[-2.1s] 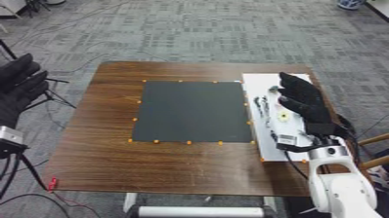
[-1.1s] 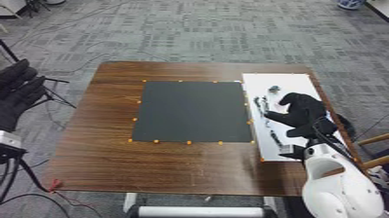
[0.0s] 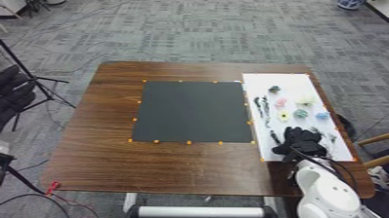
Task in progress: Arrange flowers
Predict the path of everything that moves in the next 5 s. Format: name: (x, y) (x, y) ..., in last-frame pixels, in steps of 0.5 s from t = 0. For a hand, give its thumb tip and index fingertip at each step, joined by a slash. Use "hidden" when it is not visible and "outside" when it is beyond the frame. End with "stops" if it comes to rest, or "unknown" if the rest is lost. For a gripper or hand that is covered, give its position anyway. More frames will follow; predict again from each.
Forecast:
short leafy green sprig: (277, 140) (277, 140) (269, 136) (257, 130) (224, 111) (189, 109) (160, 122) (160, 128) stops
left robot hand: (0, 79)/(16, 68) (0, 78)/(13, 68) (0, 81)/(10, 71) (0, 86)/(5, 76) (0, 82)/(15, 72) (0, 81)/(25, 70) (0, 84)/(26, 73) (1, 78)/(34, 70) (1, 79)/(35, 74) (1, 83)/(33, 75) (0, 88)/(31, 77)
right robot hand: (274, 150)/(286, 131) (276, 148)/(283, 132) (268, 142)/(273, 129) (254, 133)/(260, 122) (223, 116)/(231, 105) (189, 114)/(195, 104) (161, 125)/(164, 116) (159, 130)/(163, 119) (157, 130)/(162, 117) (157, 129)/(163, 115) (157, 128)/(165, 113)

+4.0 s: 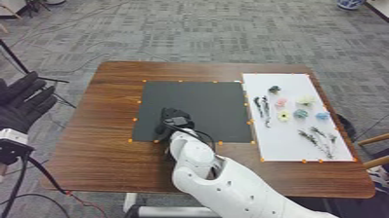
branched sprig with yellow-green buds: (318, 141) (318, 141) (318, 141) (318, 141) hidden (318, 141) (318, 141) (318, 141) (317, 140) (303, 117) (255, 101)
left robot hand: (1, 79)/(35, 74) (1, 83)/(33, 75) (0, 88)/(31, 77) (0, 82)/(13, 72) (0, 81)/(9, 71) (0, 84)/(2, 73) (0, 88)/(1, 77) (0, 88)/(1, 77) (0, 90)/(1, 79) stops
right robot hand: (157, 130)/(162, 117) (157, 129)/(163, 115) (157, 128)/(165, 113) (194, 107)/(207, 90) (272, 107)/(289, 88) (313, 122)/(327, 105) (328, 139)/(340, 121) (321, 144)/(334, 129) (324, 142)/(333, 131) (306, 121)/(316, 111) (258, 106)/(266, 96)

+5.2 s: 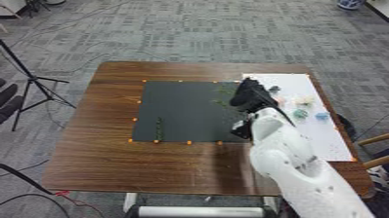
branched sprig with yellow-green buds: (228, 97) (199, 111) (186, 119) (185, 123) (184, 125) stops
left robot hand: (0, 90)/(4, 81) (0, 85)/(5, 75) (0, 84)/(7, 73) (0, 84)/(9, 73) (0, 84)/(8, 73) (0, 86)/(6, 75) (0, 88)/(5, 78) (0, 88)/(7, 78) (0, 88)/(6, 78) (0, 91)/(4, 81) (0, 93)/(4, 83)
right robot hand: (231, 102)/(238, 91) (204, 114)/(208, 104) (189, 122)/(194, 113) (184, 126)/(191, 116) (182, 121)/(194, 107) (188, 119)/(199, 108) (190, 127)/(197, 118) (187, 126)/(196, 115) (189, 116)/(202, 102) (234, 114)/(247, 100) (261, 114)/(272, 100)

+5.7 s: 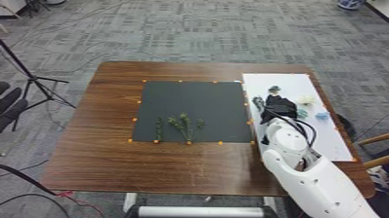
forked dark green sprig: (262, 109) (249, 107) (233, 108) (226, 115) (219, 121) (215, 125) stops
left robot hand: (0, 94)/(7, 85) (0, 94)/(10, 85) (0, 91)/(2, 79) (0, 90)/(3, 79) (0, 90)/(4, 79) (0, 89)/(5, 79) (0, 89)/(4, 79) (0, 88)/(3, 78) (0, 91)/(1, 80) (0, 94)/(1, 83) (0, 92)/(5, 82)
right robot hand: (262, 117)/(266, 105) (258, 119)/(264, 110) (236, 116)/(243, 108) (229, 122)/(236, 114) (223, 128)/(229, 120) (224, 129)/(231, 121) (237, 122)/(246, 113) (259, 113)/(268, 105) (278, 118)/(284, 104) (278, 126)/(282, 112) (280, 122)/(285, 110)

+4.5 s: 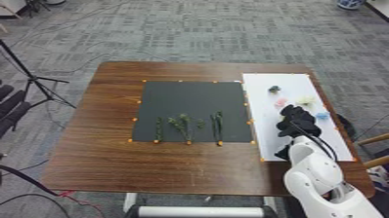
pale yellow daisy with dark centre: (285, 117) hidden hidden hidden (232, 97) (185, 106) hidden hidden hidden hidden (145, 130)
left robot hand: (0, 94)/(1, 83) (0, 92)/(5, 82) (0, 91)/(9, 82) (0, 92)/(5, 83) (0, 97)/(3, 87) (0, 95)/(12, 87) (0, 94)/(20, 84) (0, 94)/(25, 82) (0, 94)/(30, 80) (0, 93)/(32, 79) (0, 93)/(34, 79)
right robot hand: (278, 126)/(282, 112) (280, 122)/(285, 110) (283, 118)/(288, 109) (283, 116)/(286, 107) (242, 101)/(239, 94) (187, 107)/(180, 101) (160, 114)/(152, 109) (151, 120)/(144, 114) (144, 125)/(138, 117) (146, 127)/(140, 117) (149, 130)/(141, 117)

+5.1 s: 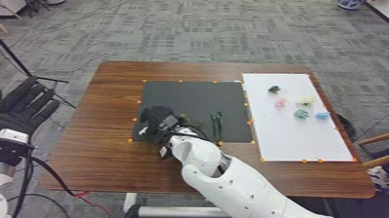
teal flower: (301, 114) (301, 114) (301, 114) (301, 114) (301, 115) (301, 115) (300, 117) (297, 115) (258, 101) (195, 93) (168, 104)
left robot hand: (0, 93)/(34, 79) (0, 93)/(34, 79) (0, 94)/(26, 82) (0, 96)/(19, 84) (0, 98)/(12, 87) (0, 99)/(4, 89) (0, 101)/(8, 92) (0, 103)/(8, 93) (0, 102)/(8, 92) (0, 94)/(3, 84) (0, 89)/(16, 79)
right robot hand: (149, 131)/(142, 117) (150, 124)/(146, 110) (148, 115)/(148, 106) (200, 118)/(201, 106) (251, 122)/(253, 107) (303, 125)/(306, 107) (302, 127)/(305, 113) (300, 127)/(303, 115) (263, 111)/(263, 101) (203, 97)/(201, 88) (174, 106)/(171, 97)

